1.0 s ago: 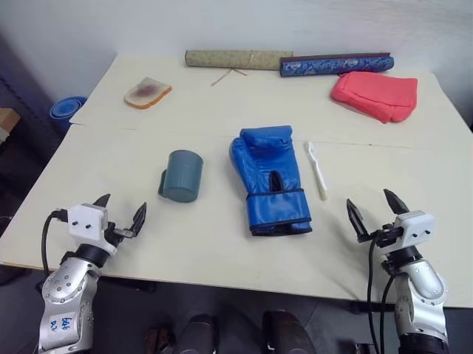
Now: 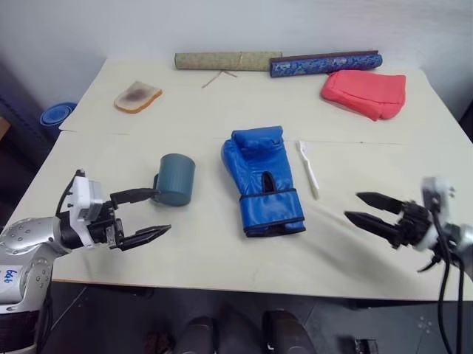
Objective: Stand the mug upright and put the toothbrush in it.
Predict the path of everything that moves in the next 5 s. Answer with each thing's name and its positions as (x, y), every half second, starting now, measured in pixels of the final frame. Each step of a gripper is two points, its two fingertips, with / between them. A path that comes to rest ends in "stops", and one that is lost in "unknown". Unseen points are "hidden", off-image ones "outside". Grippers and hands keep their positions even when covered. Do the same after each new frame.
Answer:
blue boxing glove: (264, 181) (272, 180) (278, 169) (404, 131) (444, 181) (446, 184) (464, 194) (458, 191) (466, 194) (465, 194) (461, 192)
teal mug: (175, 180) (183, 176) (184, 176) (188, 175) (179, 178) (175, 178) (188, 175) (186, 176) (209, 177) (222, 168) (259, 161)
white toothbrush: (309, 170) (318, 170) (320, 170) (325, 171) (316, 168) (311, 168) (324, 172) stops
left gripper: (160, 192)/(171, 226) (160, 196)/(174, 229) (162, 197)/(177, 230) (165, 196)/(181, 228) (170, 193)/(185, 224) (82, 209)/(110, 209) (101, 197)/(103, 201) (164, 173)/(164, 177) (193, 178)/(193, 182) (214, 172)/(214, 177) (244, 140)/(246, 149)
right gripper: (344, 213)/(355, 194) (296, 201)/(296, 193) (287, 189)/(284, 183) (408, 154)/(404, 147) (445, 199)/(440, 191) (406, 208)/(423, 178) (321, 238)/(333, 199) (319, 228)/(333, 191) (313, 221)/(329, 185) (316, 225)/(334, 190) (322, 223)/(342, 189)

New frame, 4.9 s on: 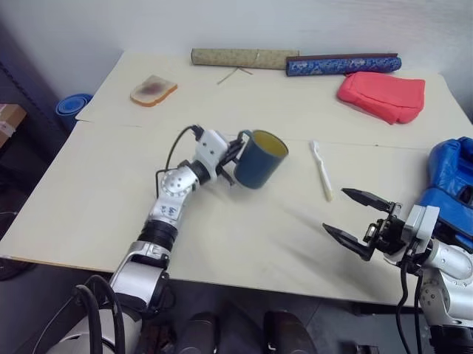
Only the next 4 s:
blue boxing glove: (461, 192) (461, 192) (467, 195) (453, 188) (458, 188) (451, 185) stops
teal mug: (259, 159) (256, 179) (256, 184) (246, 184) stops
white toothbrush: (322, 170) (322, 170) (327, 172) (316, 169) (319, 168) (321, 166) (305, 166) (283, 167) (262, 167)
left gripper: (246, 139)/(247, 146) (229, 147)/(241, 168) (185, 174)/(195, 202) (164, 187)/(174, 216) (178, 184)/(187, 215) (182, 182)/(192, 214) (177, 183)/(188, 214) (170, 183)/(183, 213) (163, 184)/(177, 212)
right gripper: (322, 223)/(341, 190) (321, 217)/(343, 183) (347, 231)/(370, 199) (359, 209)/(386, 186) (321, 178)/(324, 171) (317, 171)/(316, 168) (312, 179)/(313, 167) (302, 189)/(306, 166) (293, 200)/(300, 164)

